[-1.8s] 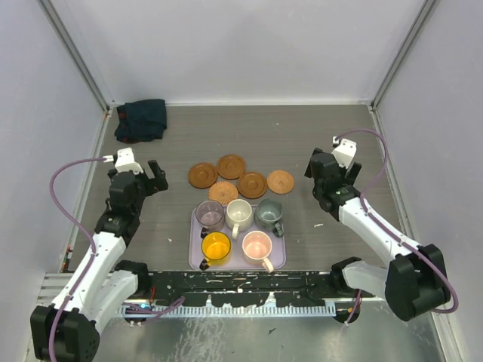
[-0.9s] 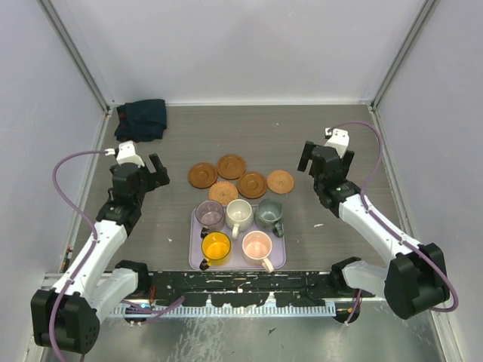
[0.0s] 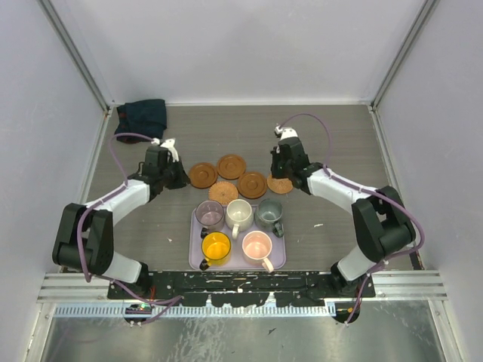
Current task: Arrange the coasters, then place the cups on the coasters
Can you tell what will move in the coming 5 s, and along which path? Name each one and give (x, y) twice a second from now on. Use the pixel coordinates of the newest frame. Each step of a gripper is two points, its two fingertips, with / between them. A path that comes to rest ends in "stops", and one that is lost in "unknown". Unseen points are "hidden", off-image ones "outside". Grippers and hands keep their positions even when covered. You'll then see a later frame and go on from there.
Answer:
dark wooden coaster: (202, 175) (202, 175) (202, 175) (202, 172) (197, 166) (191, 163) (188, 161) (186, 161) hidden hidden (186, 161)
dark wooden coaster: (231, 166) (231, 166) (230, 167) (233, 166) (259, 158) (292, 153) (301, 157) (302, 157) hidden hidden (303, 157)
robot's left gripper: (189, 181)/(190, 181) (198, 175)/(198, 175) (201, 172)/(202, 172) (203, 169)/(203, 169) (195, 164)/(195, 164) (189, 162)/(189, 162) (185, 158)/(185, 158) (185, 146)/(192, 144) (209, 184)/(216, 185) (219, 192)/(219, 192) (223, 192)/(225, 192)
robot's right gripper: (273, 169)/(273, 169) (243, 159)/(243, 159) (227, 167)/(227, 167) (233, 165)/(233, 165) (262, 153)/(262, 153) (297, 152)/(297, 152) (306, 159)/(306, 159) (301, 143)/(304, 143) (292, 169)/(292, 169) (288, 174)/(288, 174) (285, 180)/(285, 180)

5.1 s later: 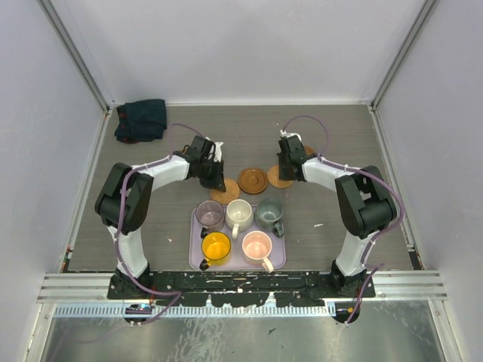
dark wooden coaster: (252, 181) (248, 160) (247, 156) stops
light woven coaster: (225, 191) (224, 175) (217, 162) stops
light woven coaster: (280, 176) (276, 163) (274, 158) stops
robot's left gripper: (224, 190)/(226, 190) (225, 172)/(227, 172) (215, 160)/(216, 160) (214, 158)/(218, 158) (202, 156)/(208, 155) (194, 172)/(198, 172) (191, 175)/(195, 174) (185, 174)/(190, 172) (186, 173)/(191, 172) (183, 159)/(191, 157) (175, 167)/(186, 165)
robot's right gripper: (284, 177)/(284, 177) (277, 163)/(277, 163) (276, 159)/(276, 159) (276, 151)/(276, 151) (261, 144)/(261, 144) (247, 151)/(247, 151) (248, 156)/(248, 156) (242, 159)/(242, 159) (243, 158)/(243, 158) (251, 134)/(255, 134) (281, 139)/(305, 143)

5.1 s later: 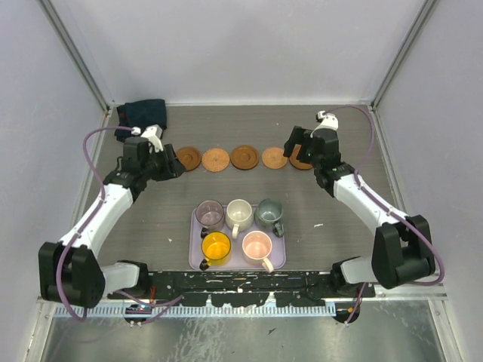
grey-green mug: (269, 215) (269, 215) (269, 215) (269, 215) (269, 215) (269, 214) (269, 212) (271, 209) (276, 202) (288, 181) (308, 150)
robot's left gripper: (173, 170)/(185, 168) (177, 192)/(189, 192) (187, 213)/(199, 214) (190, 218)/(203, 219) (193, 222)/(206, 224) (193, 224)/(206, 226) (192, 224)/(205, 225) (192, 224)/(205, 225) (191, 223)/(204, 224) (191, 221)/(204, 222) (190, 217)/(204, 218)
robot's right gripper: (285, 145)/(309, 149) (284, 172)/(308, 172) (274, 204)/(297, 200) (274, 223)/(296, 218) (273, 228)/(292, 224) (270, 231)/(287, 227) (270, 230)/(282, 227) (272, 229)/(277, 228) (278, 219)/(283, 218) (289, 192)/(294, 191) (305, 162)/(310, 161)

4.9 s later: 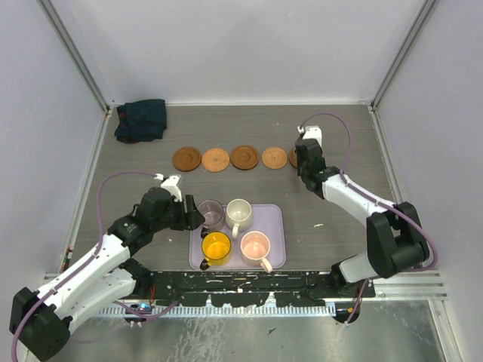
robot's left gripper: (191, 217)/(204, 218) (191, 216)/(205, 216) (191, 215)/(205, 216) (191, 215)/(205, 216) (190, 215)/(205, 216) (190, 215)/(205, 216) (190, 215)/(204, 216) (191, 214)/(206, 215) (195, 222)/(212, 225) stops
robot's right gripper: (305, 165)/(310, 164) (308, 157)/(313, 157) (304, 157)/(309, 157) (304, 163)/(309, 162) (304, 164)/(308, 164) (304, 165)/(308, 165) (300, 165)/(312, 165) (298, 165)/(318, 166) (279, 171)/(299, 170) (250, 195)/(274, 191) (237, 214)/(262, 207)

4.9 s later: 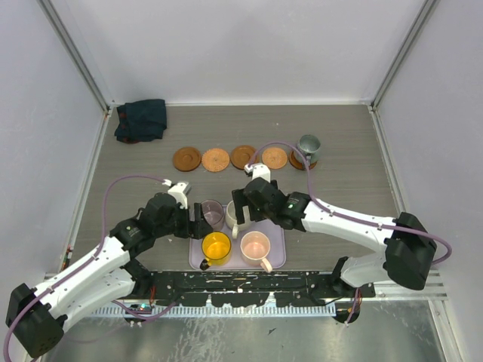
cream mug: (239, 216) (238, 217) (238, 219) (238, 219) (238, 219) (238, 219) (238, 218) (238, 216) (238, 213) (243, 206) (255, 179)
robot's right gripper: (237, 213)/(263, 206) (234, 217)/(259, 209) (231, 218)/(256, 210) (228, 219)/(253, 212) (229, 228)/(253, 219) (239, 234)/(263, 225) (240, 234)/(255, 228) (240, 234)/(250, 230) (242, 232)/(247, 230) (250, 223)/(255, 221) (259, 196)/(264, 194)

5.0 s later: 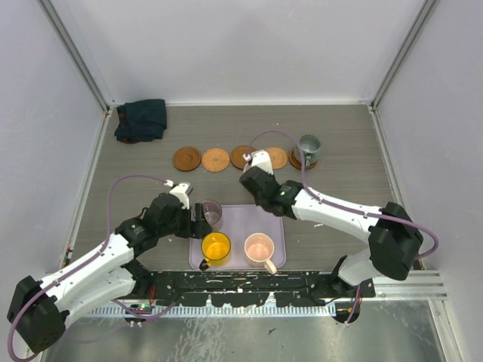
cream mug: (257, 176) hidden (275, 149) stops
robot's right gripper: (261, 192)/(266, 190) (271, 164)/(276, 163) (275, 162)/(280, 162) (274, 165)/(279, 164) (275, 164)/(279, 163) (274, 165)/(279, 165) (274, 166)/(279, 165) (271, 168)/(284, 167) (270, 169)/(291, 169) (271, 167)/(292, 167) (269, 173)/(291, 171)

